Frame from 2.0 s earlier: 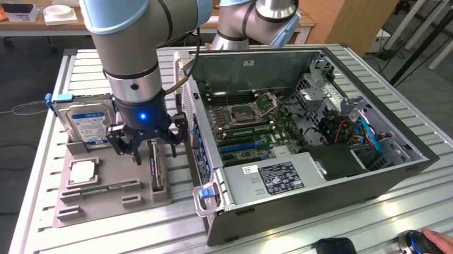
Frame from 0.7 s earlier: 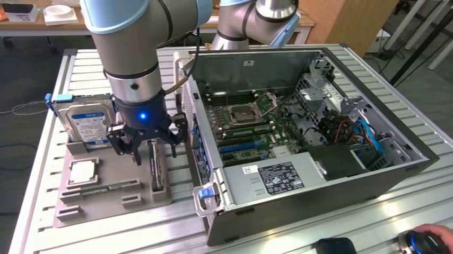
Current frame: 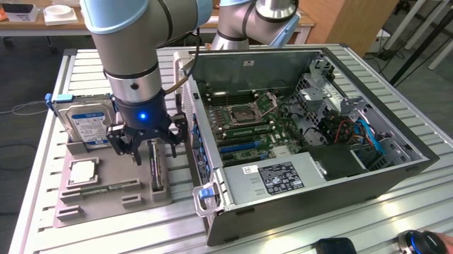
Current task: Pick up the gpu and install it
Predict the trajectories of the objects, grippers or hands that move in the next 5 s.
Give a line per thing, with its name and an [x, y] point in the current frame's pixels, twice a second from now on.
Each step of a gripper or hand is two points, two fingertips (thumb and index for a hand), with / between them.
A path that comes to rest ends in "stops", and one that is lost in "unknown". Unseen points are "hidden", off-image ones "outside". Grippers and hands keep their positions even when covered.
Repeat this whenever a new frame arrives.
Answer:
human hand: [433, 253]/[424, 232] [432, 253]/[423, 227] [431, 253]/[418, 226] [429, 253]/[411, 229] [429, 253]/[411, 229] [417, 251]/[414, 224] [415, 251]/[412, 227] [428, 253]/[415, 226] stops

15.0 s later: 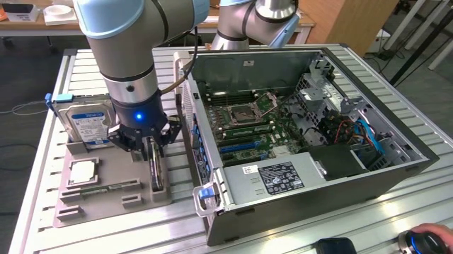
graphics card: [155, 162] [155, 162] [154, 162] [154, 162] [154, 161] [154, 159] [153, 155] [152, 150] [151, 143] [149, 135] [148, 126]
gripper: [162, 156]/[147, 159] [159, 156]/[150, 158] [159, 156]/[150, 158] [159, 156]/[150, 158] [159, 156]/[150, 158] [159, 154]/[149, 155] [159, 150]/[149, 152] [158, 145]/[148, 147] [157, 138]/[147, 140] [156, 132]/[145, 133] [155, 124]/[144, 126]

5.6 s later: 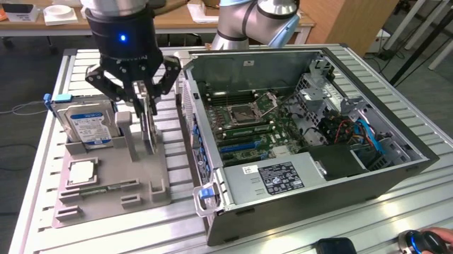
graphics card: [146, 116] [145, 108] [143, 99] [144, 95] [147, 93] [154, 92] [160, 90] [170, 89] [178, 87] [187, 86] [193, 86]
gripper: [154, 114]/[142, 116] [152, 106]/[140, 108] [151, 99]/[139, 101] [151, 93]/[137, 95] [154, 93]/[141, 94] [161, 92]/[149, 94] [167, 91]/[155, 93] [175, 90]/[162, 92] [184, 88]/[172, 90] [192, 87]/[180, 89] [197, 86]/[185, 88]

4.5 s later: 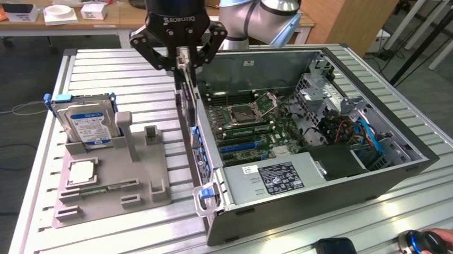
graphics card: [187, 86] [193, 86] [200, 85] [207, 84] [214, 83] [221, 83] [228, 83] [234, 84] [239, 84] [242, 84] [247, 84]
gripper: [192, 87]/[180, 89] [197, 86]/[185, 88] [202, 85]/[191, 87] [208, 85]/[197, 86] [214, 84]/[203, 86] [221, 83]/[210, 85] [227, 83]/[216, 84] [232, 83]/[221, 84] [236, 83]/[225, 85] [240, 84]/[229, 86] [244, 84]/[234, 86]

